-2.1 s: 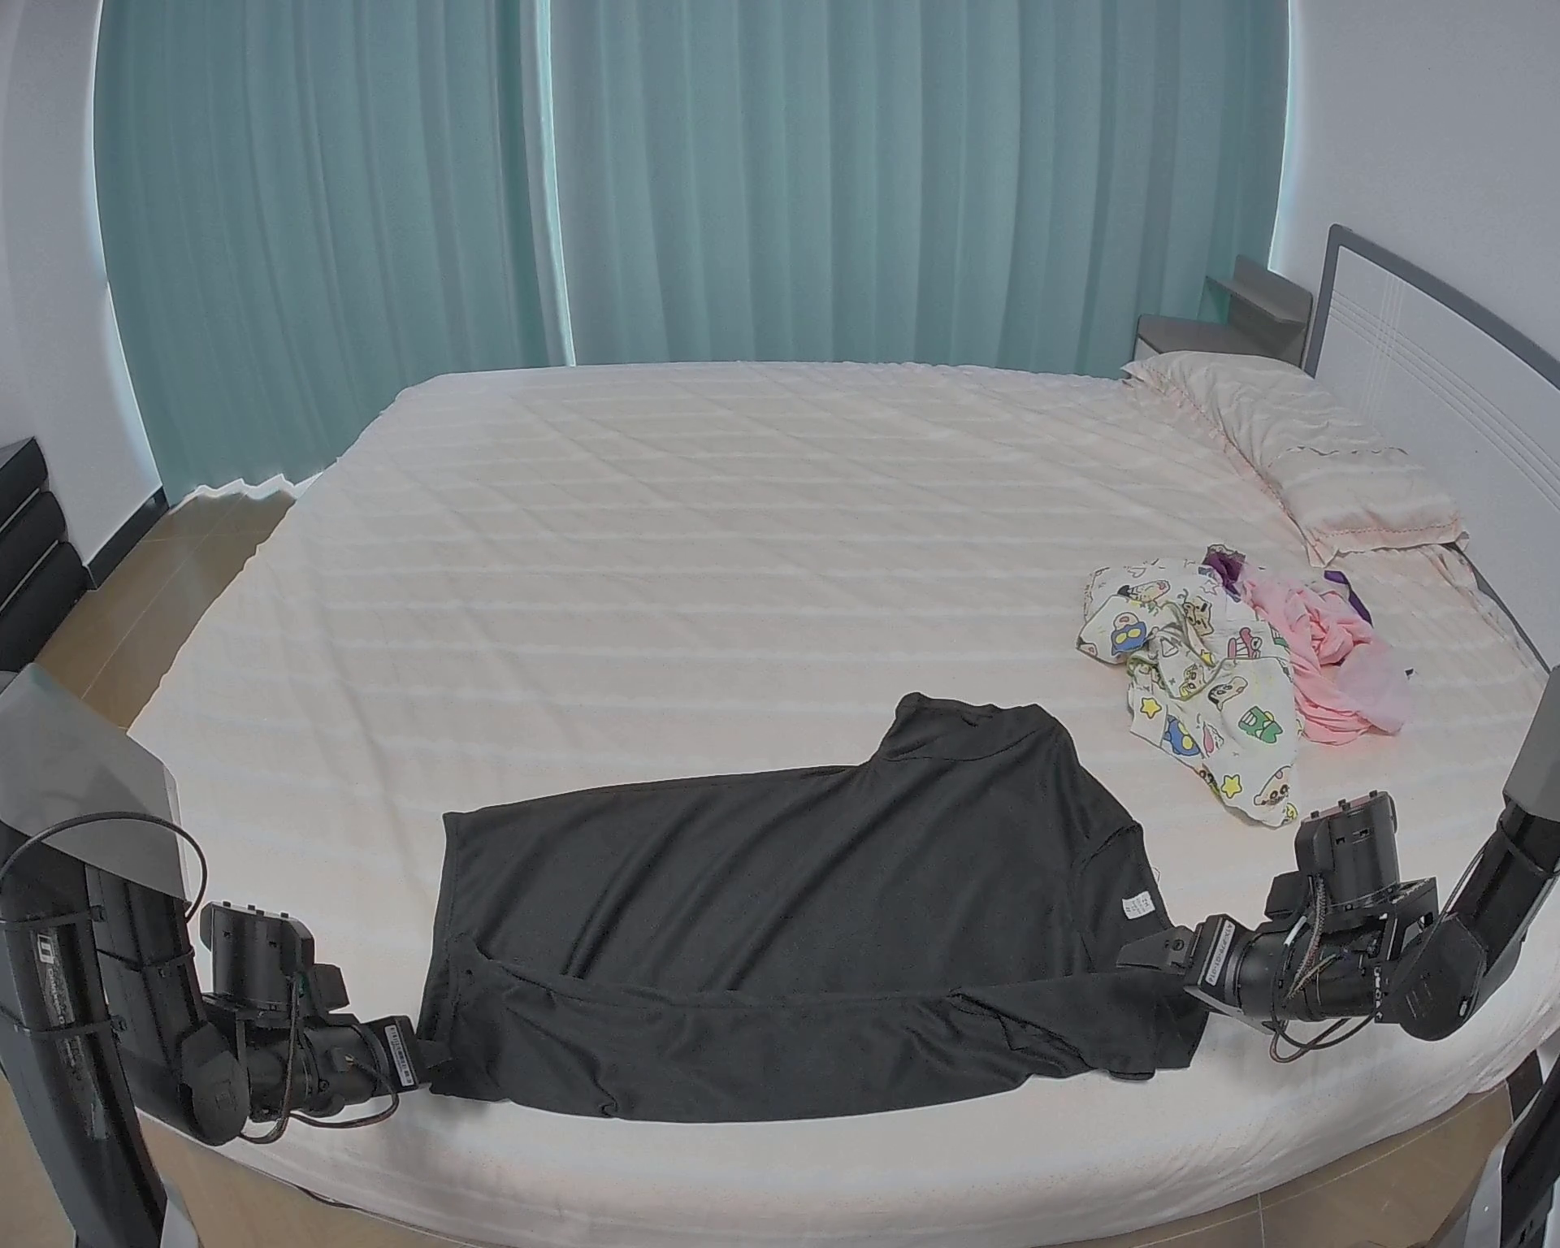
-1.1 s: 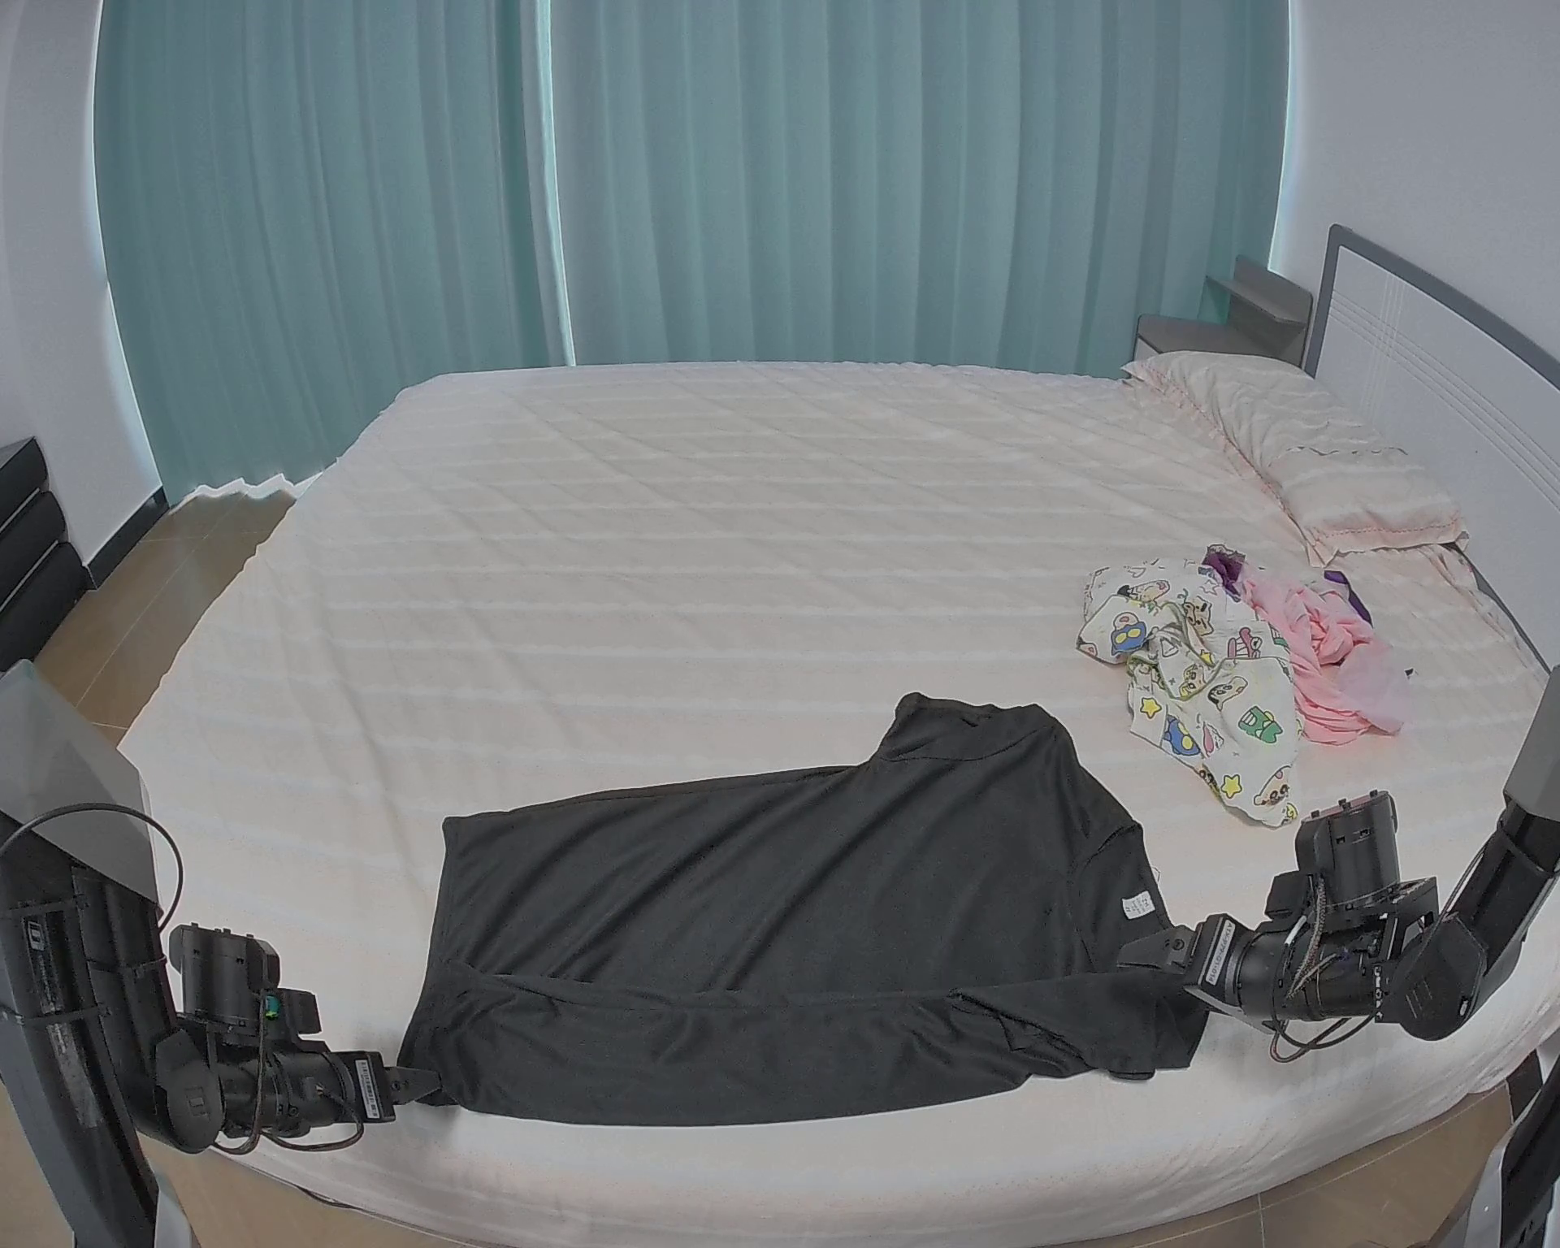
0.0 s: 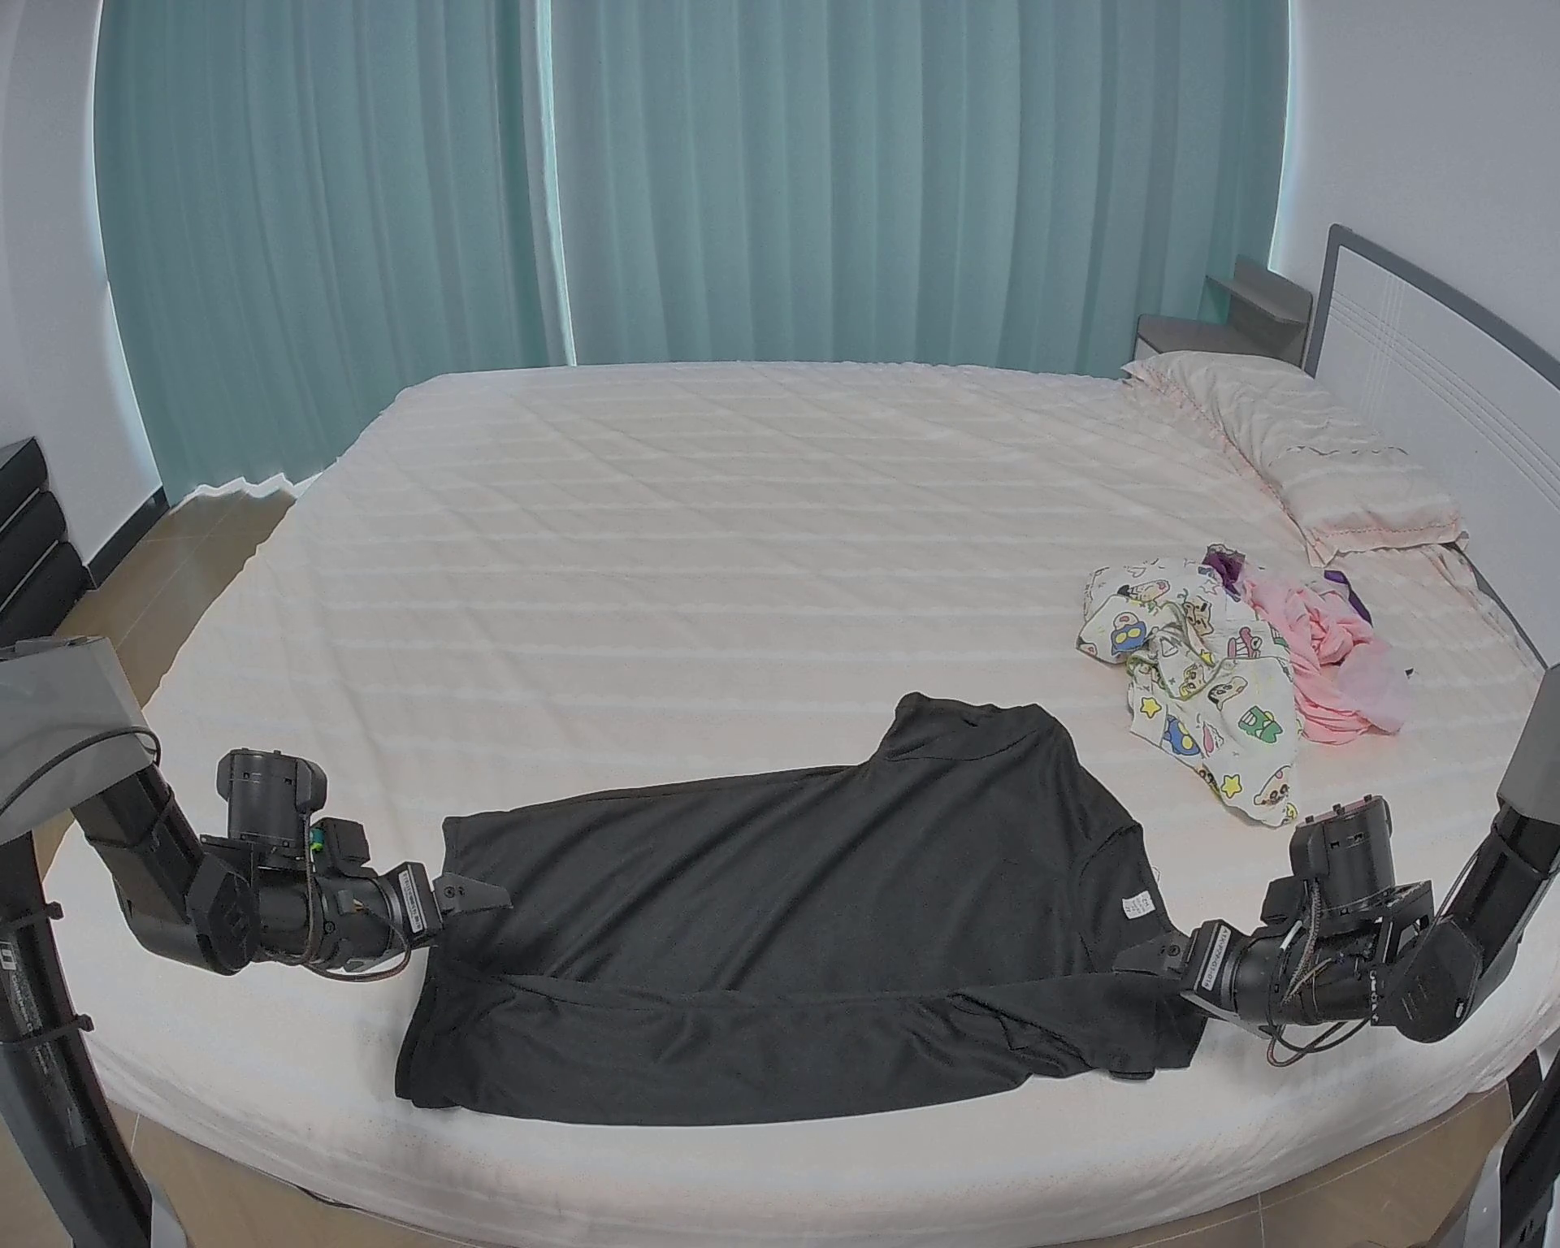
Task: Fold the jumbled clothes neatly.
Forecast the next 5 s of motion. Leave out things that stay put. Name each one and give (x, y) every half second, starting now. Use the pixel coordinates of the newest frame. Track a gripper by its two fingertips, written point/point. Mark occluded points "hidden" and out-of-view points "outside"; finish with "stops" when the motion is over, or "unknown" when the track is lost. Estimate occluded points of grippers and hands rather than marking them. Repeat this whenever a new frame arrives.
robot's left gripper: (429, 937)/(504, 901) (431, 969)/(507, 941) (435, 977)/(511, 950) (454, 976)/(459, 974) (445, 967)/(451, 966) (443, 967)/(448, 965) (443, 968)/(448, 967) (437, 963)/(442, 961) (412, 968)/(418, 966) (384, 1040)/(389, 1039) (376, 1083)/(382, 1082)
robot's right gripper: (1120, 960)/(1199, 1003) (1118, 969)/(1197, 1011) (1116, 971)/(1195, 1014) (1119, 967)/(1198, 1010) (1115, 942)/(1194, 972) (1096, 960)/(1165, 972) (1087, 976)/(1154, 987) (1119, 972)/(1123, 972) (1139, 942)/(1142, 942) stops

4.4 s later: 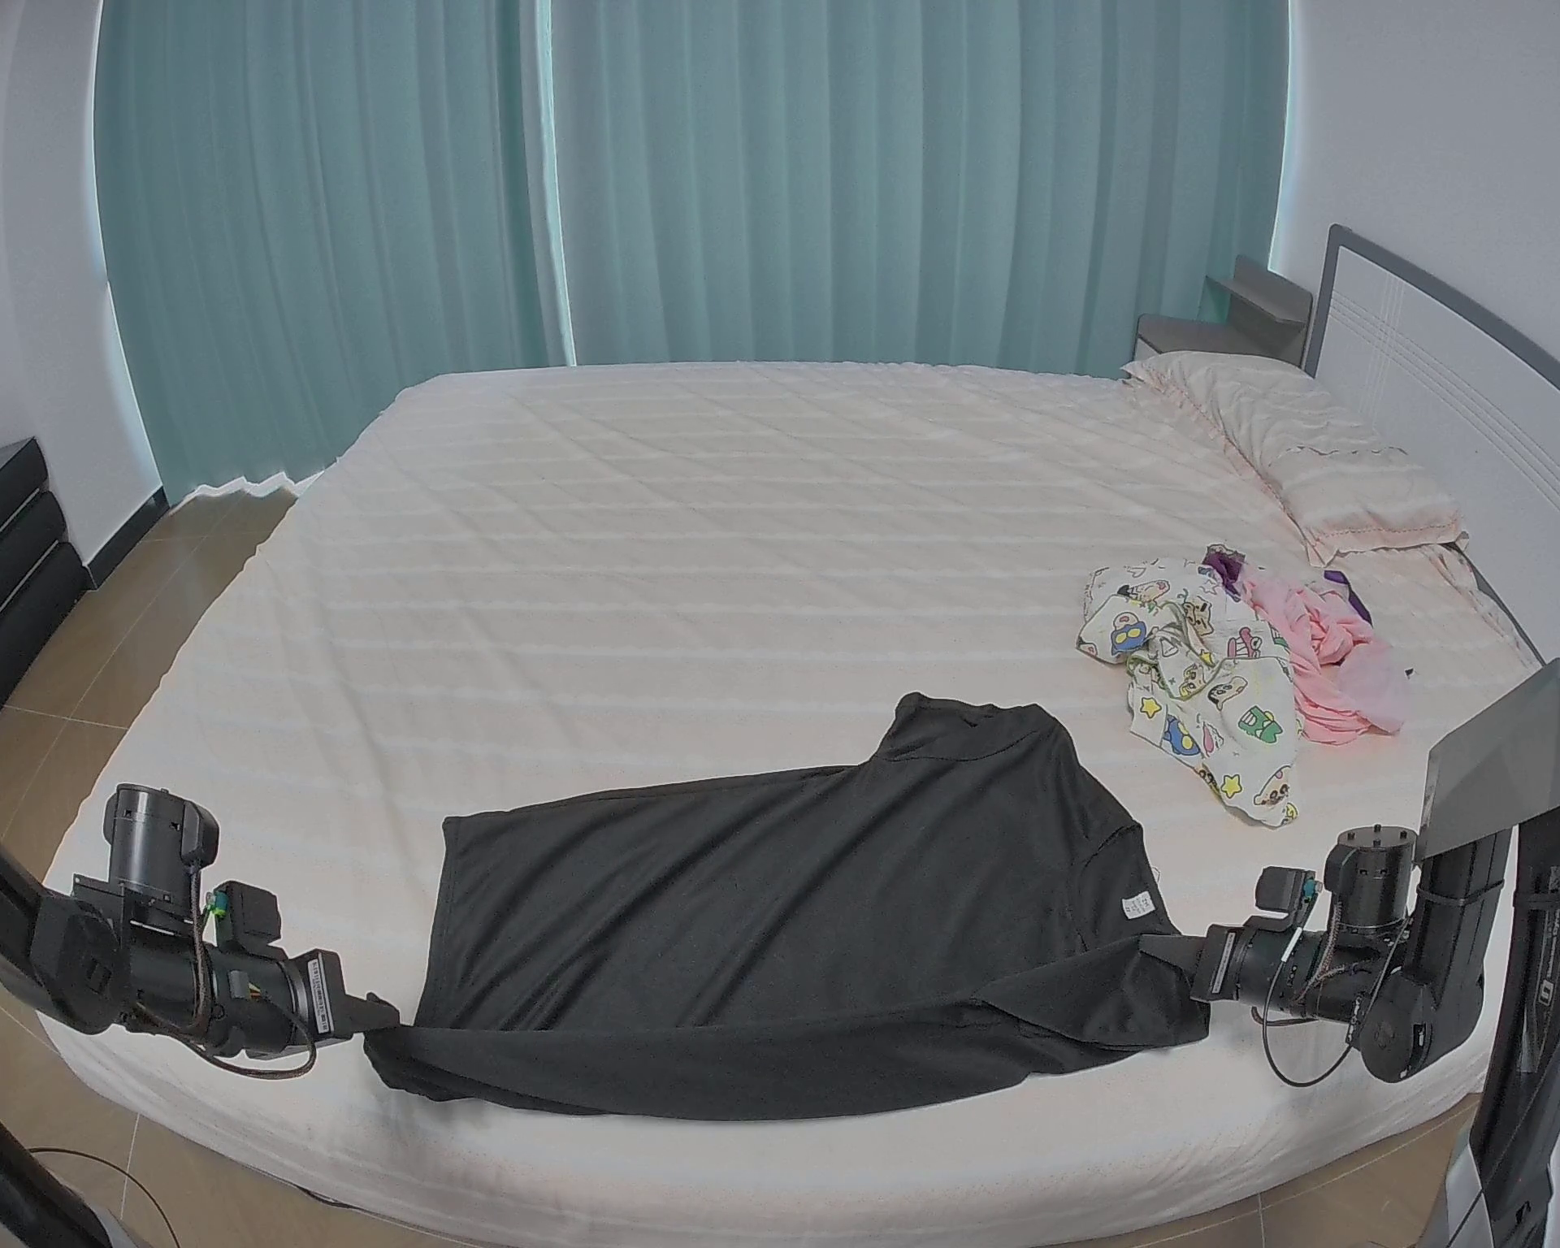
robot's left gripper: (388, 1022)/(394, 1021) (373, 1081)/(380, 1080) (391, 1048)/(397, 1046) (405, 1015)/(411, 1013) (425, 1012)/(431, 1010) (429, 1007)/(435, 1004) (414, 1015)/(457, 1002) (396, 1001)/(478, 948) (420, 989)/(469, 893) (435, 1005)/(482, 912) (436, 1008)/(484, 914)
robot's right gripper: (1146, 938)/(1150, 938) (1148, 938)/(1151, 938) (1142, 917)/(1145, 917) (1132, 903)/(1135, 903) (1118, 903)/(1121, 903) (1115, 905)/(1119, 905) (1094, 909)/(1133, 913) (1134, 859)/(1189, 894) (1106, 905)/(1158, 976) (1093, 922)/(1146, 992) (1076, 918)/(1132, 985)

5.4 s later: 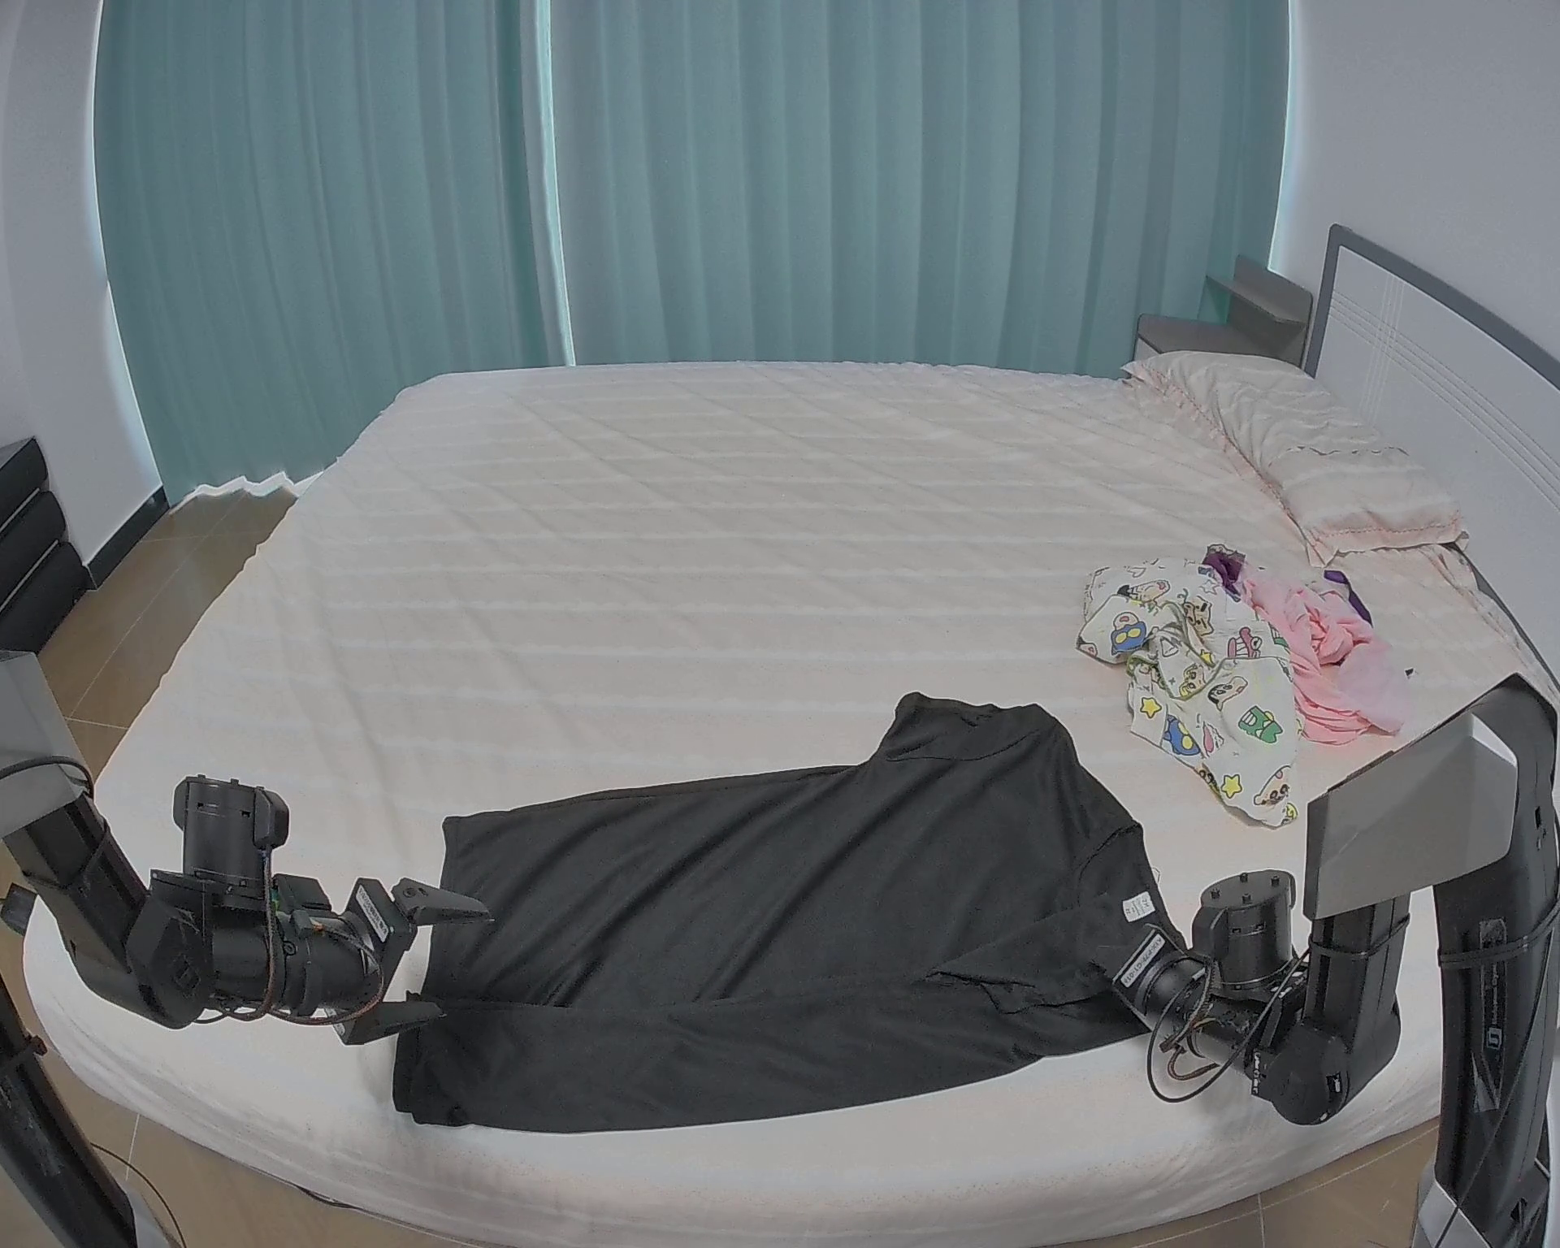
robot's right gripper: (1100, 953)/(1119, 972) (1108, 945)/(1111, 949) (1098, 904)/(1102, 908) (1103, 859)/(1107, 863) (1129, 935)/(1134, 938) (1139, 990)/(1144, 992) (1098, 991)/(1193, 1029) (1068, 936)/(1154, 975) (1065, 933)/(1145, 967) (1109, 939)/(1113, 941) (1112, 917)/(1115, 919)

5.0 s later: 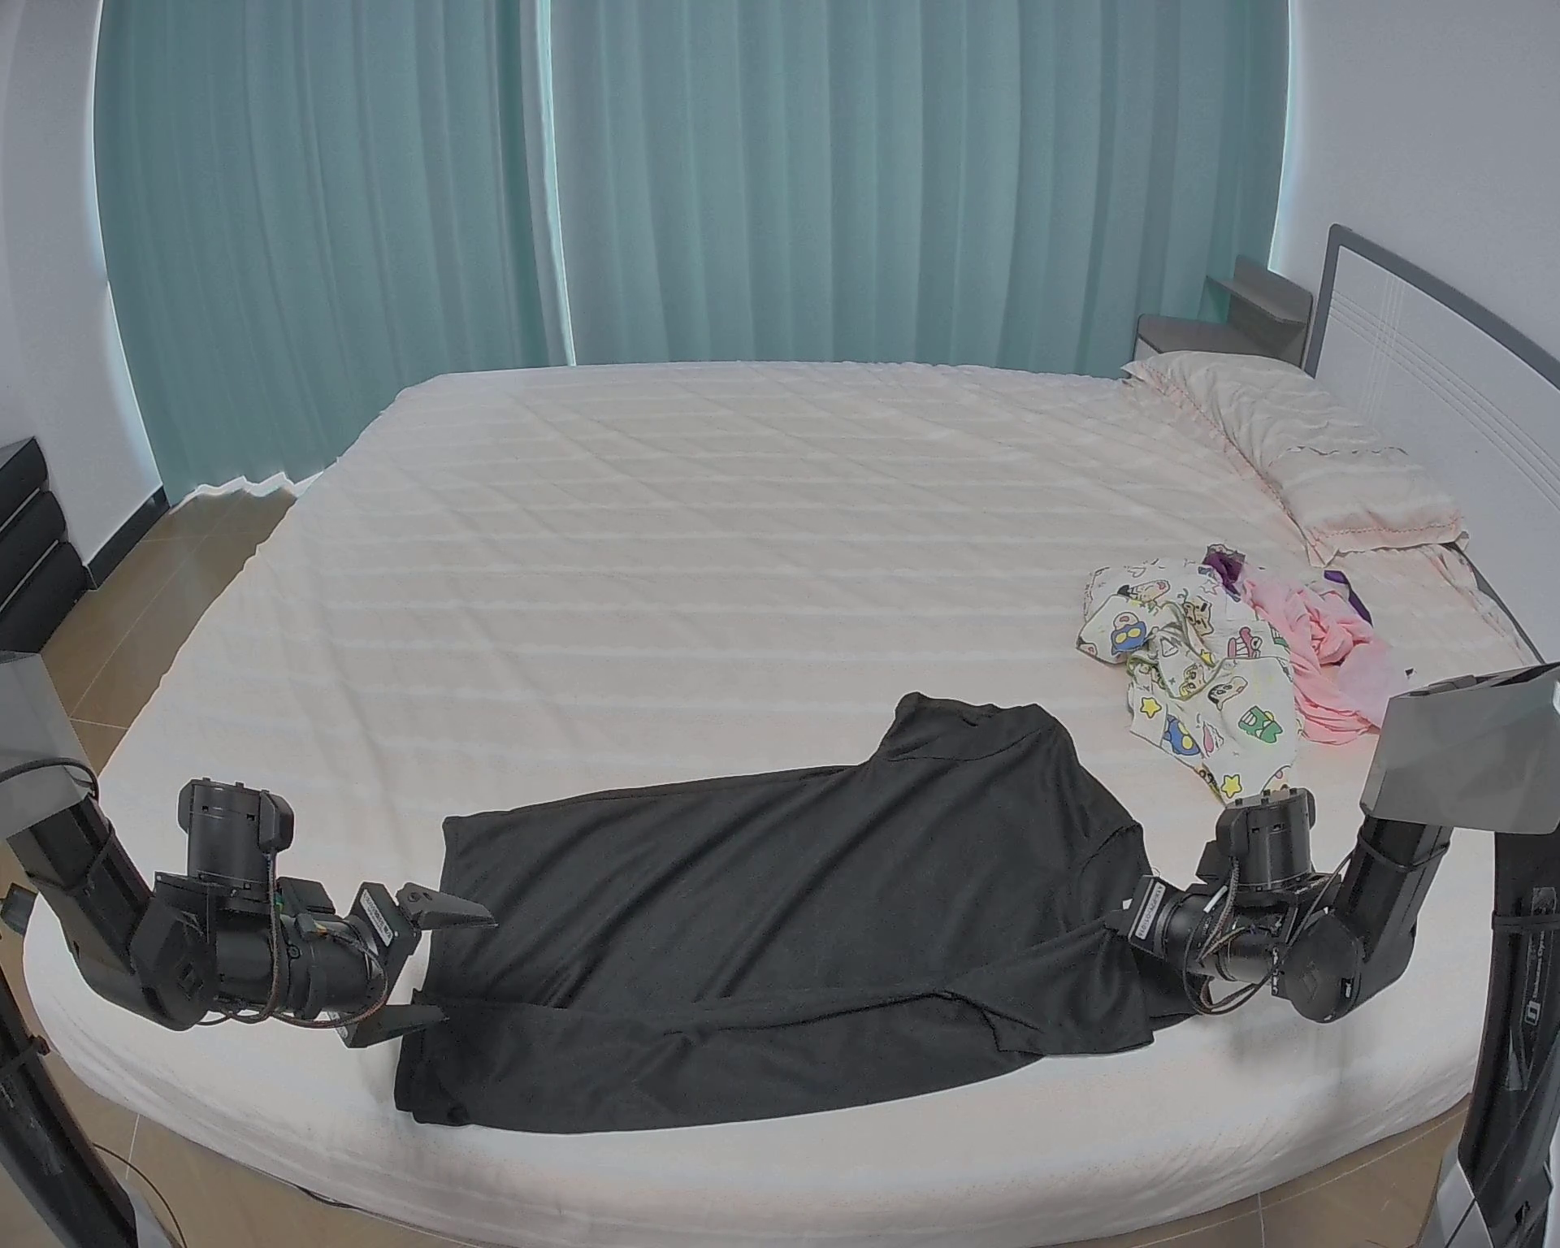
black T-shirt: (799, 931) (799, 931) (799, 938) (801, 955) (793, 965) (777, 968) (768, 970) (768, 970) (766, 970) (760, 964) (756, 960)
robot's left gripper: (440, 1012)/(489, 920) (440, 1011)/(489, 919) (439, 1006)/(487, 914) (438, 1007)/(487, 914) (436, 1000)/(485, 908) (391, 905)/(451, 830) (388, 866)/(467, 835) (395, 865)/(473, 837) (426, 842)/(431, 840) (400, 804)/(405, 802) (393, 784)/(398, 782)
robot's right gripper: (1112, 917)/(1115, 919) (1086, 891)/(1134, 916) (1114, 871)/(1171, 935) (1123, 888)/(1178, 956) (1122, 888)/(1178, 955) (1118, 889)/(1174, 956) (1119, 897)/(1177, 960) (1114, 901)/(1172, 963) (1087, 879)/(1155, 926) (1031, 757)/(1105, 801) (1007, 740)/(1082, 769)

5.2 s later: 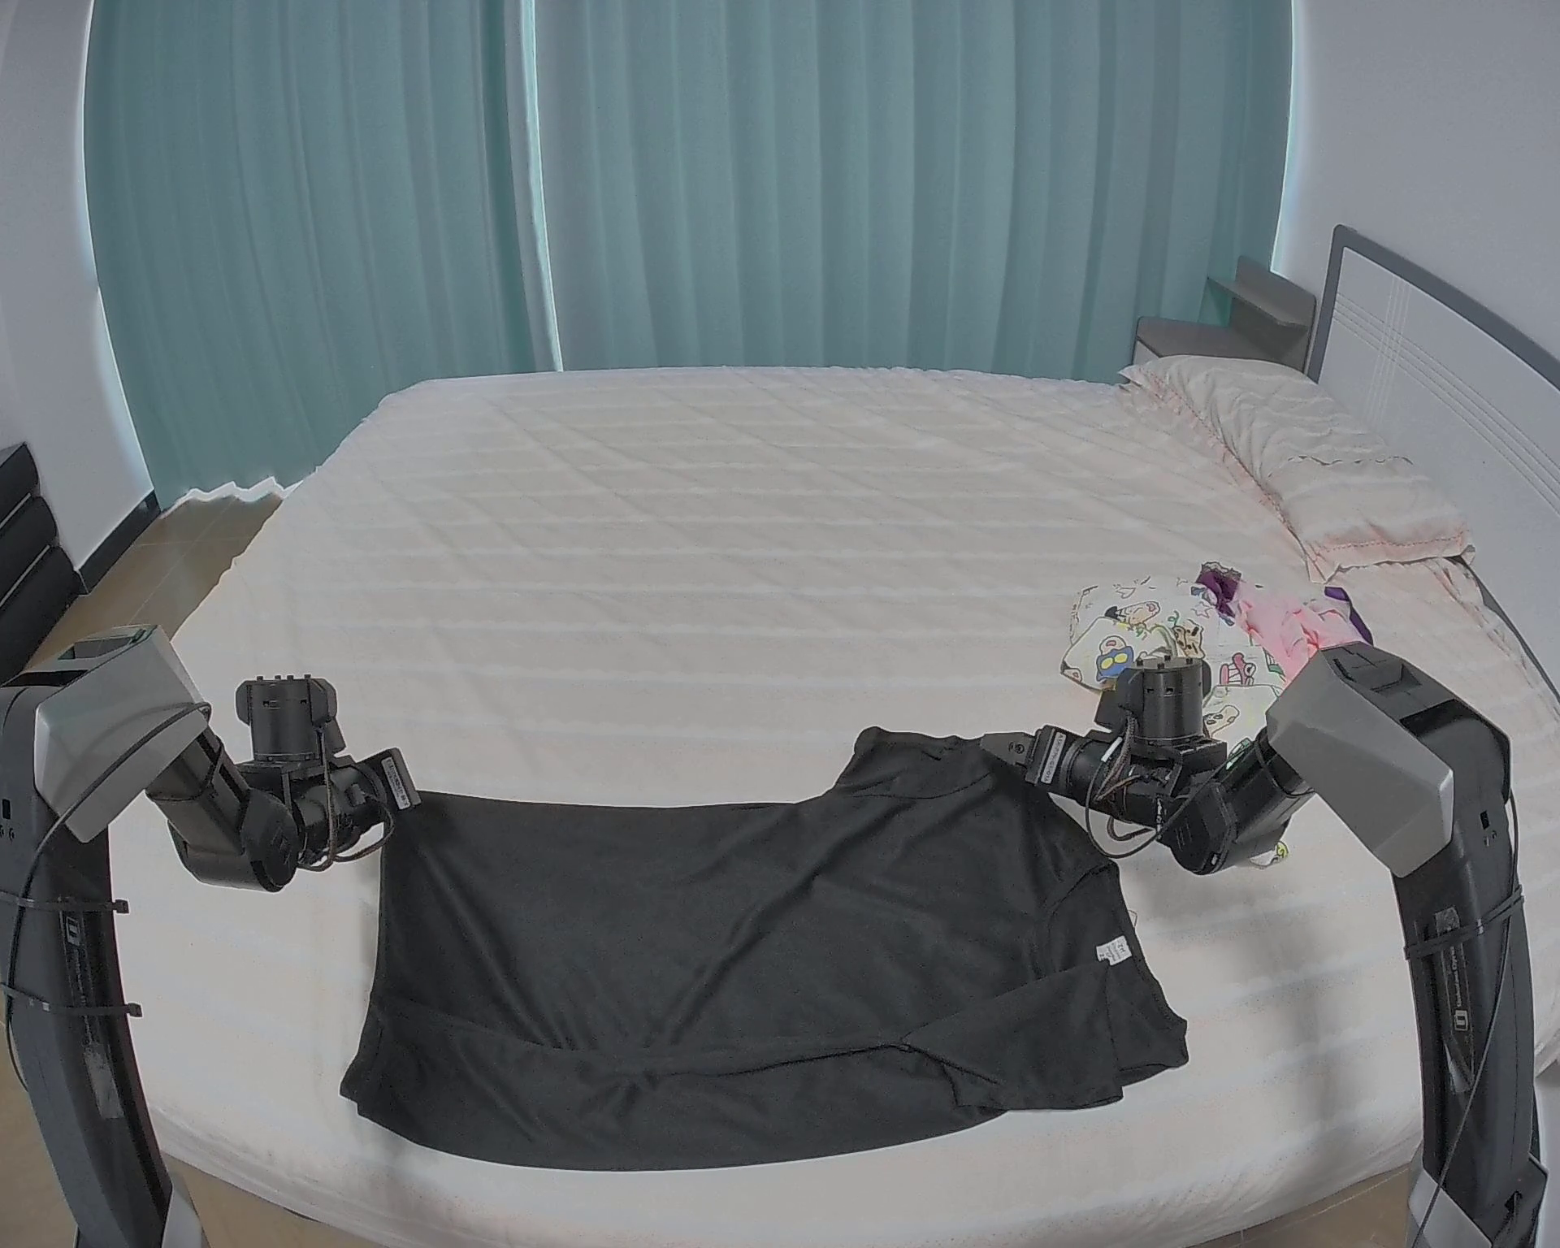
black T-shirt: (756, 960) (756, 960) (752, 953) (748, 947) (750, 955) (758, 981) (768, 1012) stops
robot's left gripper: (394, 785)/(399, 783) (391, 782)/(396, 780) (385, 778)/(390, 776) (363, 769)/(368, 767) (358, 785)/(363, 783) (355, 836)/(360, 834) (370, 941)/(375, 940) (350, 1002)/(424, 986) (324, 988)/(396, 935) (364, 990)/(411, 902) (378, 999)/(427, 913)
robot's right gripper: (988, 739)/(1061, 766) (999, 751)/(1025, 760) (1020, 731)/(1025, 732) (1039, 736)/(1043, 738) (1057, 750)/(1062, 751) (1085, 808)/(1089, 809) (1102, 897)/(1106, 897) (1071, 923)/(1144, 925) (1076, 865)/(1149, 883) (993, 871)/(1066, 887) (1003, 877)/(1075, 890)

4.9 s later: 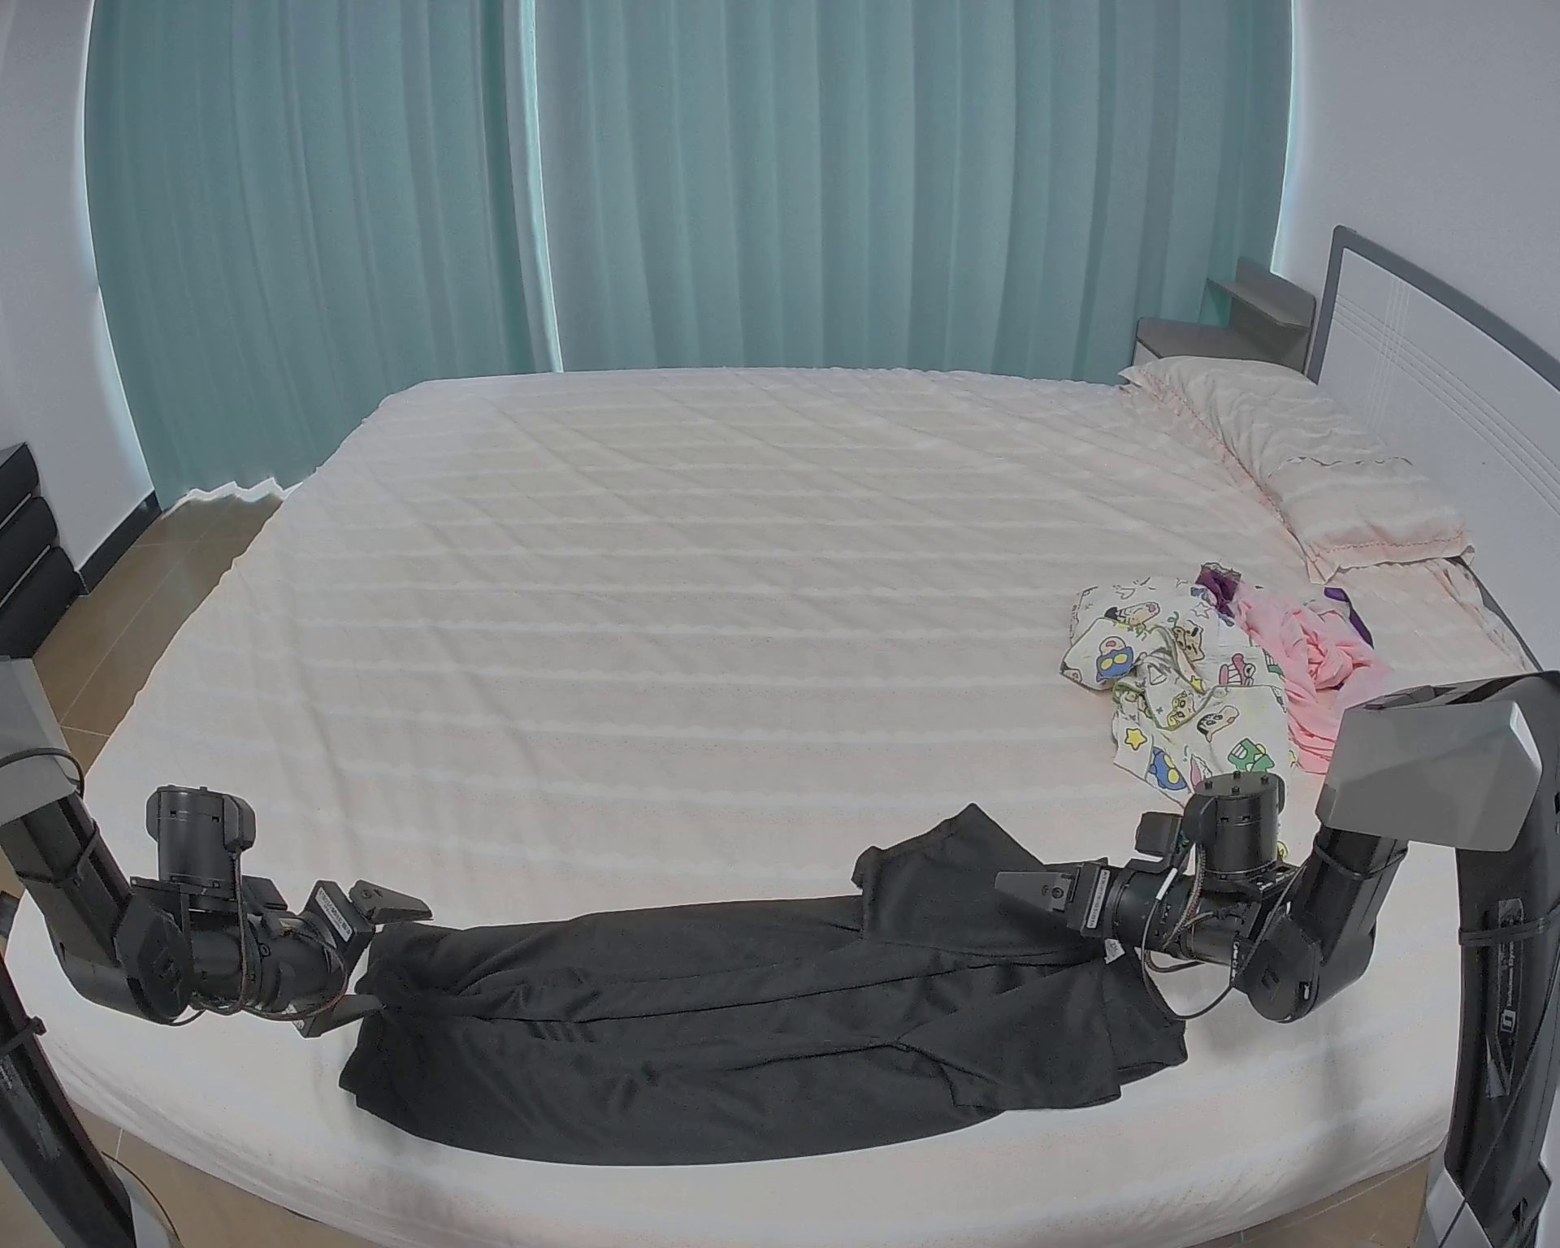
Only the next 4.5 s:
robot's left gripper: (377, 1000)/(426, 913) (381, 1004)/(431, 918) (382, 1007)/(431, 920) (382, 1007)/(432, 921) (382, 1007)/(432, 921) (382, 1007)/(432, 921) (379, 1000)/(429, 915) (353, 1008)/(418, 936) (380, 993)/(398, 976) (370, 1013)/(375, 1010)
robot's right gripper: (1003, 875)/(1075, 889) (1026, 895)/(1058, 900) (1074, 931)/(1078, 931) (1082, 950)/(1086, 950) (1096, 958)/(1100, 957) (1065, 945)/(1131, 937) (1046, 908)/(1115, 917) (1054, 907)/(1122, 918) stops

